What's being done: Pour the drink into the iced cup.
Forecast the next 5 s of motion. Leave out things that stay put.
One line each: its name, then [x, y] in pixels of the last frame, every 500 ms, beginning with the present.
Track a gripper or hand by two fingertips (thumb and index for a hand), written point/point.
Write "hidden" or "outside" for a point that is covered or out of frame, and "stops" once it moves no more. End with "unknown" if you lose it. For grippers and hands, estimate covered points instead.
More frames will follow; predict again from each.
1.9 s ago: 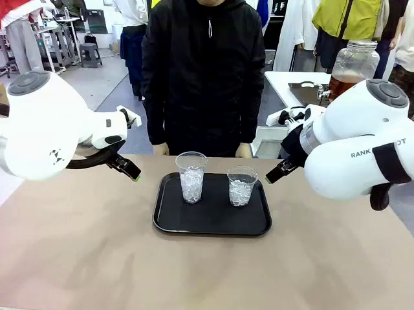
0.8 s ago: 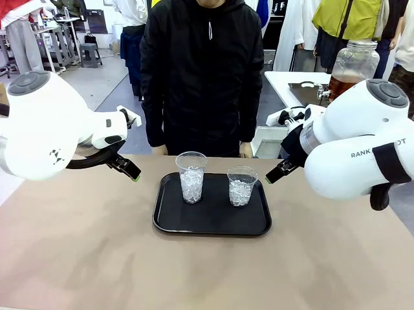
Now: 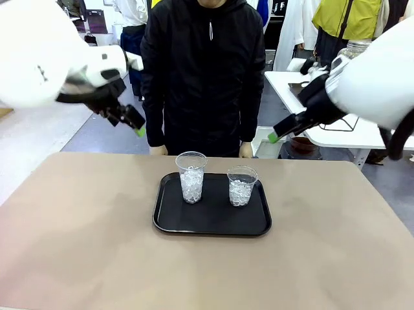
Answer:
hand on the left: [166, 156]/[162, 161] [175, 155]/[170, 161] [183, 152]/[179, 158] [188, 150]/[184, 157] [189, 149]/[185, 157] [188, 150]/[184, 157] [187, 150]/[183, 157] [187, 151]/[182, 158] [186, 152]/[181, 157] [185, 151]/[180, 156] [188, 149]/[183, 154]
hand on the right: [240, 156]/[245, 160] [247, 155]/[251, 160] [253, 155]/[257, 159] [256, 156]/[261, 160] [258, 156]/[262, 160] [257, 156]/[261, 160] [257, 156]/[261, 160] [260, 156]/[264, 160] [264, 133]/[270, 134] [230, 118]/[220, 115] [213, 136]/[198, 150]
robot's left gripper: [142, 132]/[119, 122] [140, 112]/[118, 122] [137, 116]/[118, 130] [136, 116]/[116, 130] [122, 109]/[112, 133] [124, 116]/[120, 142] [128, 113]/[128, 140] stops
robot's right gripper: [293, 134]/[270, 139] [299, 128]/[284, 116] [299, 136]/[288, 119] [301, 137]/[291, 120] [303, 140]/[301, 113] [301, 146]/[304, 115] stops

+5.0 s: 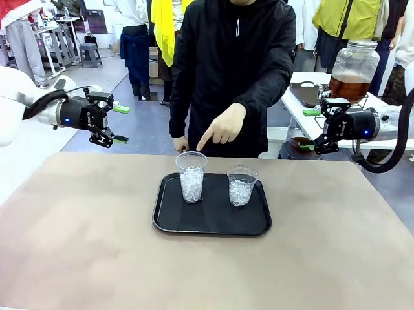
hand on the left: [188, 149]/[183, 154] [186, 149]/[182, 154] [179, 151]/[175, 156] [172, 153]/[168, 158] [165, 155]/[161, 160] stops
robot's left gripper: [129, 113]/[128, 140] [129, 113]/[128, 140] [129, 113]/[128, 140] [129, 123]/[131, 139] [129, 135]/[133, 142] [130, 137]/[135, 137] [141, 154]/[145, 138] [151, 168]/[154, 152] [152, 171]/[155, 155] [154, 173]/[158, 157] [166, 178]/[168, 162]

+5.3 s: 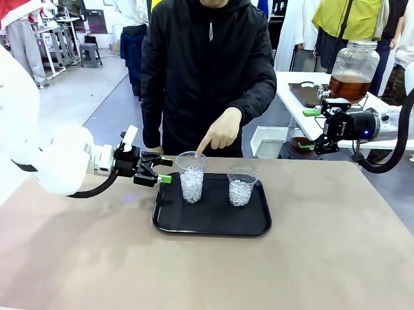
tall clear plastic cup with ice: [191, 178] [191, 178] [191, 178] [191, 178] [191, 178] [191, 178] [192, 177] [192, 174] [194, 162] [197, 138] [200, 116]
hand on the left: [163, 155]/[159, 161] [164, 156]/[160, 161] [166, 156]/[161, 162] [166, 156]/[161, 162] [169, 156]/[165, 162] [174, 155]/[169, 160] [180, 153]/[175, 158] stops
hand on the right: [211, 141]/[197, 157] [226, 146]/[220, 157] [244, 153]/[247, 157] [245, 155]/[248, 160] [248, 155]/[251, 159] [251, 154]/[254, 158] [255, 153]/[257, 157] [258, 153]/[259, 157] [259, 153]/[261, 157] stops
robot's left gripper: [170, 180]/[172, 163] [176, 184]/[179, 168] [181, 187]/[184, 171] [186, 190]/[190, 173] [192, 188]/[193, 172] [195, 190]/[197, 173] [198, 188]/[199, 175] [198, 184]/[198, 171] [200, 166]/[200, 153] [204, 142]/[203, 130] [208, 112]/[205, 102]

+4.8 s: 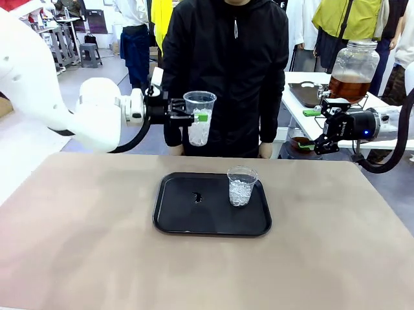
hand on the right: [259, 155]/[263, 160] [256, 156]/[261, 160] [235, 134]/[240, 143] [208, 77]/[223, 90] [196, 91]/[202, 100] [193, 92]/[197, 97] [193, 92]/[197, 97] [194, 91]/[197, 96] [195, 89]/[199, 94] [194, 92]/[198, 95] [193, 92]/[197, 96]
robot's left gripper: [207, 119]/[205, 108] [208, 113]/[205, 103] [208, 113]/[205, 103] [208, 113]/[205, 103] [208, 113]/[205, 103] [208, 113]/[205, 103] [208, 112]/[205, 103] [208, 112]/[205, 103] [200, 118]/[197, 107] [172, 137]/[171, 126] [142, 153]/[145, 139]

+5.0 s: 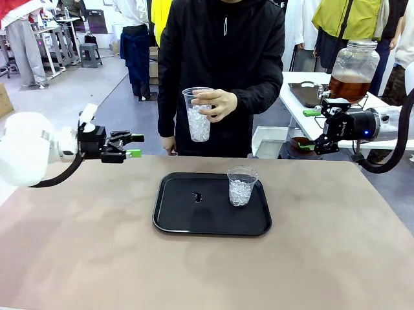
tall clear plastic cup with ice: [199, 114] [199, 116] [208, 121] [244, 119] [280, 112] [298, 105] [302, 106] [305, 108] [309, 109] stops
hand on the left: [176, 152]/[171, 155] [175, 152]/[169, 156] [172, 154]/[166, 158] [183, 155]/[179, 160] [215, 156]/[212, 162] [241, 156]/[238, 162] [252, 155]/[249, 161] [270, 140]/[269, 145] [303, 106]/[304, 106] [323, 86]/[327, 84] [324, 87]/[330, 84]
hand on the right: [193, 92]/[197, 96] [193, 94]/[197, 98] [201, 101]/[209, 107] [236, 101]/[251, 109] [272, 99]/[291, 101] [291, 96]/[310, 94] [299, 96]/[315, 94] [302, 98]/[316, 95] stops

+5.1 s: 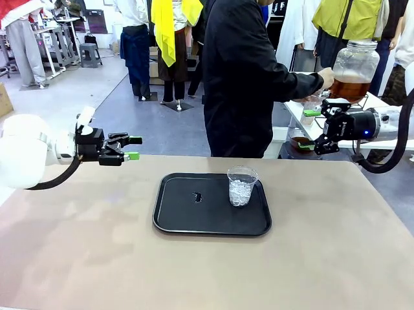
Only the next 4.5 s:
tall clear plastic cup with ice: [311, 109] [310, 109] [310, 109] [310, 109] [310, 109] [310, 109] [310, 109] [310, 109] [305, 110] [296, 112]
hand on the left: [325, 87]/[330, 85] [327, 88]/[332, 86] [327, 88]/[332, 86] [327, 88]/[332, 86] [326, 88]/[332, 86] [326, 88]/[331, 86] [325, 88]/[331, 85] [324, 89]/[328, 85] [319, 93]/[322, 93] [311, 104]/[311, 111]
hand on the right: [304, 99]/[318, 96] [304, 99]/[318, 96] [306, 101]/[318, 96] [307, 103]/[318, 96] [308, 103]/[318, 96] [307, 103]/[318, 96] [307, 103]/[318, 96] [305, 102]/[317, 96] [301, 102]/[313, 97] [293, 104]/[306, 100]

